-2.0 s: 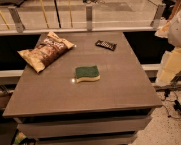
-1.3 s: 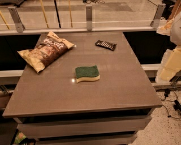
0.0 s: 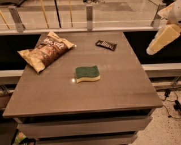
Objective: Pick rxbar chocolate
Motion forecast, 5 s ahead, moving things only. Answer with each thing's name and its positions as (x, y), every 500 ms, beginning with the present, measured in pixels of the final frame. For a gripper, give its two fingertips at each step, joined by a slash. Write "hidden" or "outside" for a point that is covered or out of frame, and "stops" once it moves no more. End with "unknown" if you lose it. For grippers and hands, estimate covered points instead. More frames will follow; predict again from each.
robot gripper with yellow fingers: (149, 52)/(159, 13) (143, 48)/(154, 16) (136, 45)/(148, 19) (132, 45)/(146, 20) (130, 45)/(145, 21) (128, 44)/(142, 22) (124, 44)/(138, 25) (121, 45)/(135, 28) (117, 47)/(131, 30) (113, 49)/(126, 33) (109, 51)/(122, 35)

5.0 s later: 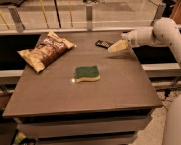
robot gripper with yellow fingers: (109, 51)/(122, 35) (108, 51)/(119, 36) (105, 51)/(116, 36) (105, 52)/(116, 37) (104, 52)/(115, 38) (104, 52)/(114, 39) (104, 49)/(111, 40) (104, 48)/(110, 40) (105, 47)/(109, 41) stops

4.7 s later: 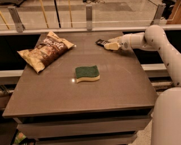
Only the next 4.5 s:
black rxbar chocolate bar: (106, 45) (106, 45) (106, 45) (106, 45) (105, 43) (104, 40) (104, 39) (103, 36) (104, 32) (106, 28)
robot gripper with yellow fingers: (105, 46)/(109, 41) (105, 46)/(109, 41) (105, 46)/(109, 41) (105, 46)/(109, 41) (105, 44)/(108, 39) (104, 42)/(107, 37) (103, 41)/(106, 35) (103, 38)/(106, 32) (105, 34)/(107, 28) (107, 30)/(109, 23)

